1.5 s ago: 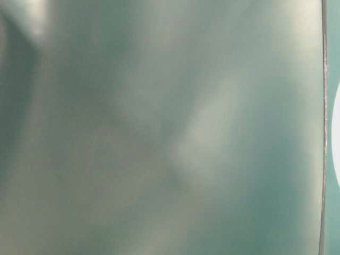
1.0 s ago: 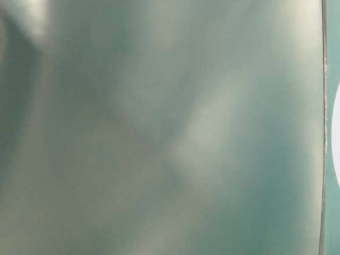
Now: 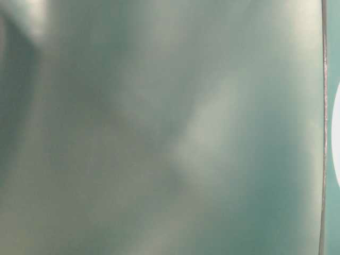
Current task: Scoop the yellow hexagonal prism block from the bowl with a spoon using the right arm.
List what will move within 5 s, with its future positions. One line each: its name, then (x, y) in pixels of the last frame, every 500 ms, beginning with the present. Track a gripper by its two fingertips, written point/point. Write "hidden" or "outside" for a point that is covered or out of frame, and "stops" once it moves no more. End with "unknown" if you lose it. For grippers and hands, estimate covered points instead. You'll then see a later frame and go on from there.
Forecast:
robot's right gripper: outside outside outside outside outside outside outside outside outside (282, 6)/(288, 14) (270, 45)/(277, 44)

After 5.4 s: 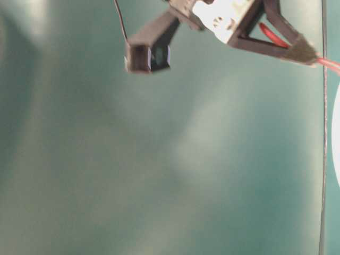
red plastic spoon: (326, 64) (335, 66) (337, 68) (335, 98) (297, 109) (293, 96) (321, 73) (318, 89) (307, 116) (299, 118) (300, 29)
robot's right gripper: (310, 65)/(311, 61) (331, 72)/(327, 69) outside outside/(336, 102) (282, 114)/(283, 108) (245, 87)/(250, 85) (291, 71)/(292, 68) (337, 88)/(334, 81) (335, 126)/(332, 116) (251, 117)/(257, 109) outside

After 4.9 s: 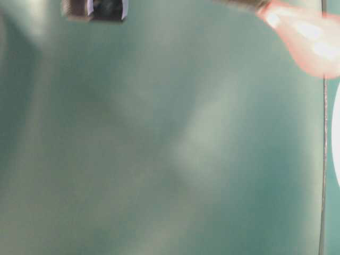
robot's right gripper: (252, 6)/(262, 9) outside outside outside outside outside outside outside outside outside outside

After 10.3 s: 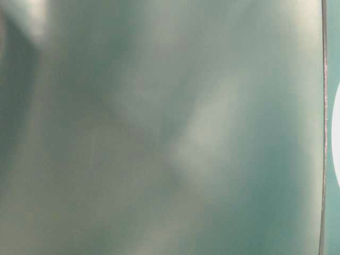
red plastic spoon: hidden (320, 33) (311, 50) (322, 56) (326, 57) (335, 62) (339, 88) (339, 117) (335, 122) (317, 117) (274, 112)
robot's right gripper: outside outside (272, 31)/(273, 38) (305, 54)/(306, 57) (309, 55)/(308, 56) (331, 62)/(328, 62) outside/(336, 92) (329, 127)/(324, 120) (325, 130)/(320, 124) (305, 115)/(301, 111) (224, 91)/(228, 91)

